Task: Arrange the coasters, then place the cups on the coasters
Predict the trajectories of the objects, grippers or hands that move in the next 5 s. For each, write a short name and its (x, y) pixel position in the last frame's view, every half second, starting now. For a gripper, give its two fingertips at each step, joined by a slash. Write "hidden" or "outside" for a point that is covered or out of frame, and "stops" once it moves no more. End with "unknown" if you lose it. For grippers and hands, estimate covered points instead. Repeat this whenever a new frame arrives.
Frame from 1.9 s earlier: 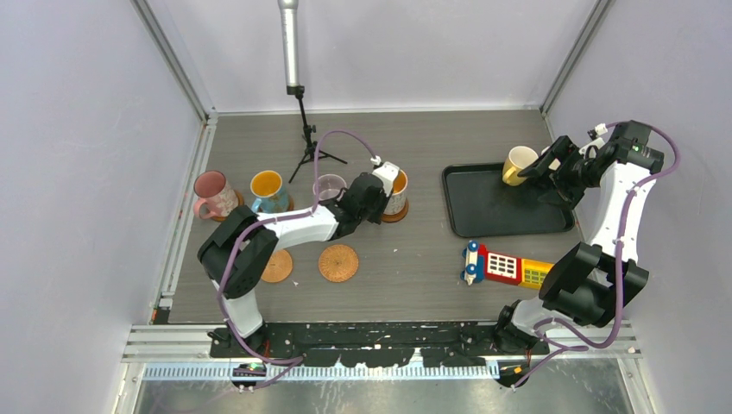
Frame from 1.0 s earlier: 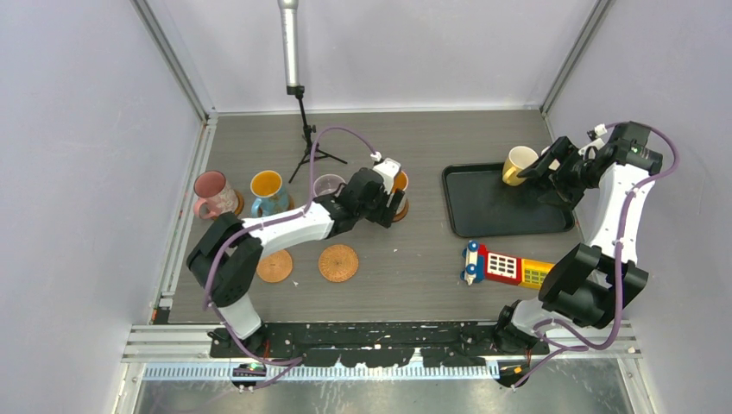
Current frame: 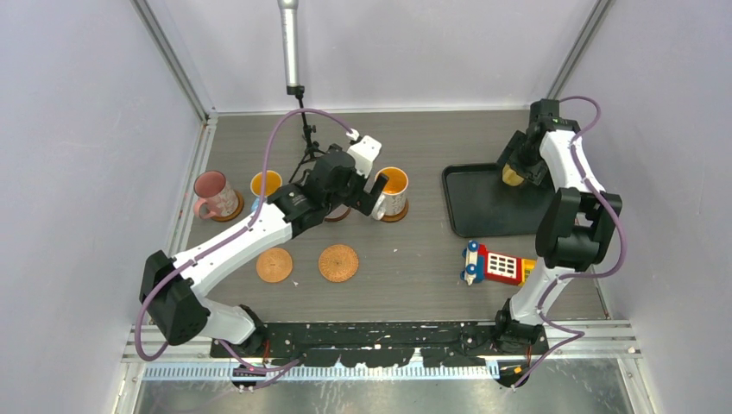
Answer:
yellow mug: (518, 166) (518, 166) (513, 171) (498, 184) (482, 198) (475, 204) (477, 204) stops
robot's left gripper: (345, 174)/(375, 193) (337, 173)/(368, 192) (337, 173)/(368, 192) (341, 177)/(371, 197) (346, 179)/(375, 199) (370, 180)/(398, 202) (422, 187)/(449, 210) (448, 200)/(476, 220) (450, 208)/(469, 223) (459, 207)/(469, 215) (465, 208)/(468, 210)
robot's right gripper: (500, 173)/(521, 185) (505, 173)/(518, 179) (504, 181)/(509, 183) (485, 199)/(490, 201) (470, 211)/(477, 214) (456, 204)/(476, 214) (498, 174)/(525, 189) (550, 164)/(574, 186) (549, 173)/(571, 195) stops

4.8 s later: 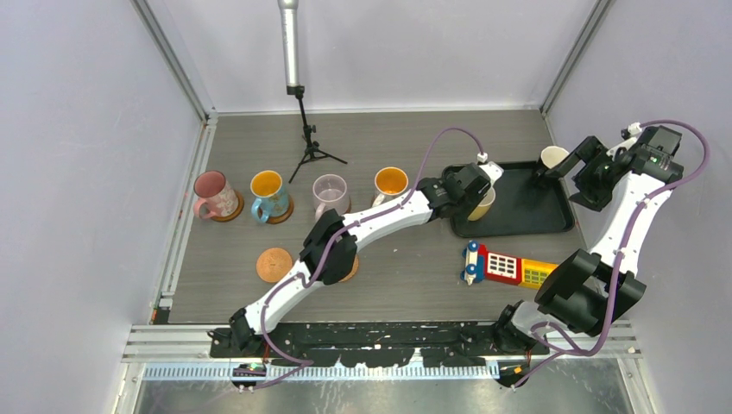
yellow mug: (479, 201) (482, 195) (421, 161) (329, 182) (296, 221) (270, 251) (268, 253) stops
robot's left gripper: (464, 208)/(467, 211) (464, 205)/(466, 208) (415, 166)/(417, 168) (292, 194)/(295, 196) (253, 240)/(255, 243) (254, 257)/(257, 259) (252, 261)/(255, 263) (250, 260)/(259, 269) (252, 267)/(263, 279) (247, 263)/(264, 280) (235, 214)/(259, 232)
robot's right gripper: (548, 174)/(570, 197) (544, 175)/(565, 197) (525, 177)/(546, 197) (506, 172)/(529, 189) (503, 174)/(528, 189) (504, 175)/(530, 190) (504, 178)/(530, 192) (503, 181)/(530, 195) (503, 182)/(529, 196) (503, 182)/(529, 196) (515, 183)/(546, 197)

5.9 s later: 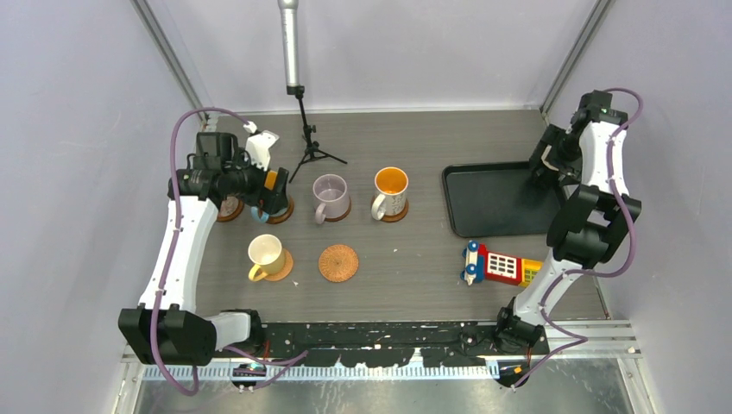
black mug with cream interior: (551, 164) (549, 165) (542, 168) (516, 177) (488, 192) (476, 203) (472, 207) stops
robot's left gripper: (261, 188)/(288, 203) (260, 189)/(288, 202) (259, 188)/(288, 202) (267, 188)/(294, 202) (270, 185)/(297, 200) (276, 184)/(303, 200) (277, 184)/(304, 201) (285, 185)/(311, 204) (305, 187)/(328, 209) (401, 200)/(420, 228) (456, 212)/(482, 236)
robot's right gripper: (532, 170)/(560, 184) (530, 180)/(550, 190) (534, 184)/(539, 186) (507, 196)/(512, 198) (484, 215)/(489, 216) (474, 227)/(480, 228) (468, 226)/(480, 228) (456, 229)/(471, 232) (443, 224)/(461, 229) (489, 169)/(515, 182) (533, 172)/(555, 195)

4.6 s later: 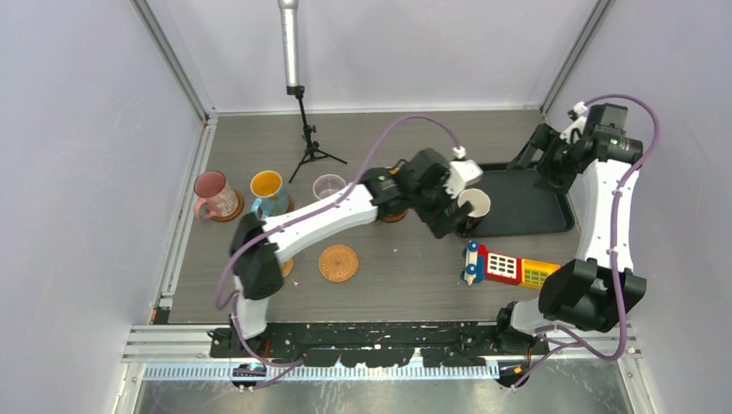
black mug with cream interior: (471, 208) (471, 208) (471, 208) (473, 208) (477, 207) (481, 206) (436, 188) (358, 208) (331, 230) (332, 242) (334, 244)
robot's left gripper: (433, 201)/(453, 228) (459, 207)/(486, 229) (453, 207)/(477, 225) (456, 211)/(469, 221) (460, 215)/(464, 218) (465, 212)/(468, 215) (421, 200)/(425, 203) (341, 221)/(345, 224) (315, 244)/(319, 247) (319, 253)/(323, 255) (321, 255)/(325, 257)
robot's right gripper: (508, 167)/(533, 184) (533, 175)/(554, 198) (535, 175)/(555, 199) (535, 176)/(554, 200) (533, 178)/(552, 202) (532, 178)/(550, 203) (526, 183)/(543, 207) (509, 184)/(528, 206) (506, 189)/(527, 209) stops

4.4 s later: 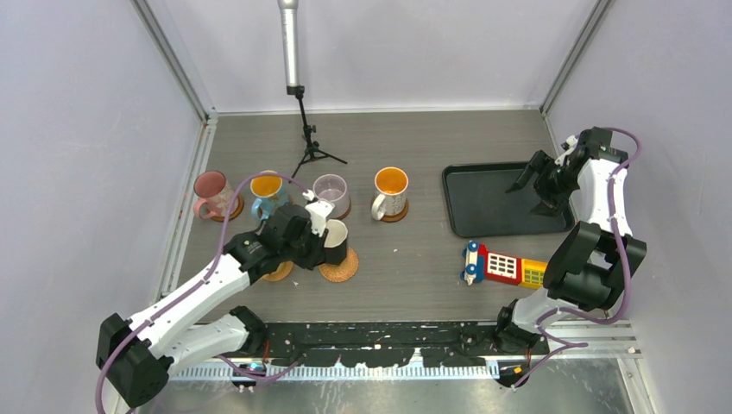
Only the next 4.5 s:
robot's left gripper: (318, 253)/(322, 255) (321, 255)/(325, 257) (323, 257)/(327, 259) (322, 257)/(330, 262) (324, 254)/(336, 262) (320, 261)/(337, 271) (317, 261)/(337, 273) (306, 235)/(332, 244) (268, 166)/(302, 166) (225, 165)/(258, 157)
robot's right gripper: (508, 192)/(530, 211) (508, 193)/(529, 212) (507, 193)/(529, 212) (507, 193)/(529, 212) (508, 194)/(530, 212) (508, 193)/(531, 212) (508, 194)/(531, 212) (494, 186)/(520, 199) (478, 169)/(505, 176) (478, 163)/(506, 168)

